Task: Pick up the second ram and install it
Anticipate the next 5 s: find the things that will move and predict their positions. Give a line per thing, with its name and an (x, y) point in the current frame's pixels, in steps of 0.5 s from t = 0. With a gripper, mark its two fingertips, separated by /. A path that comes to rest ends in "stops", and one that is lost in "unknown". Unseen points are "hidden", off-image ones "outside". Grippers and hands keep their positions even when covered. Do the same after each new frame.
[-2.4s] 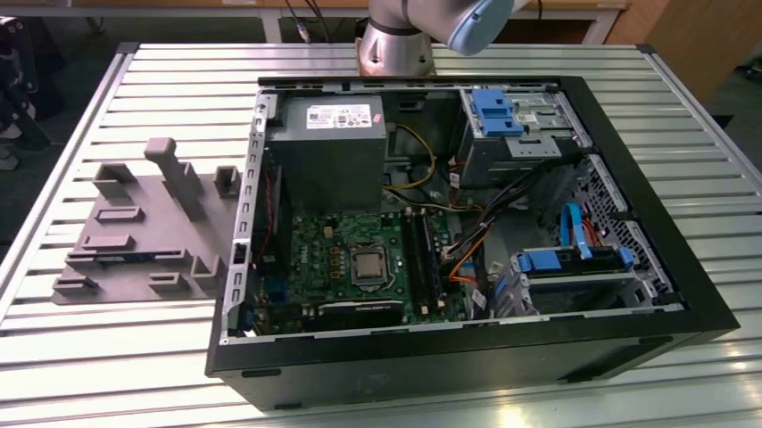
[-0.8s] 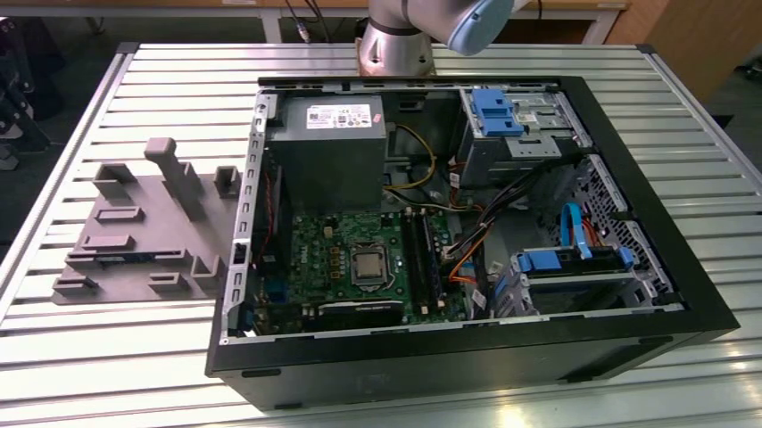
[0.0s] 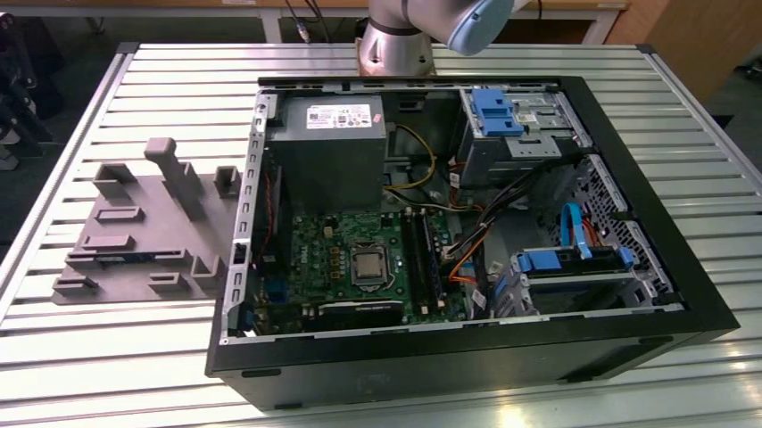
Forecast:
gripper: (47, 152)/(41, 166) (47, 152)/(41, 166) (47, 152)/(41, 166) (47, 152)/(40, 166) (49, 147)/(38, 171) (52, 149)/(40, 174) (55, 152)/(43, 176) (56, 152)/(43, 177) (56, 152)/(43, 177) (56, 153)/(44, 178) (62, 159)/(50, 184)

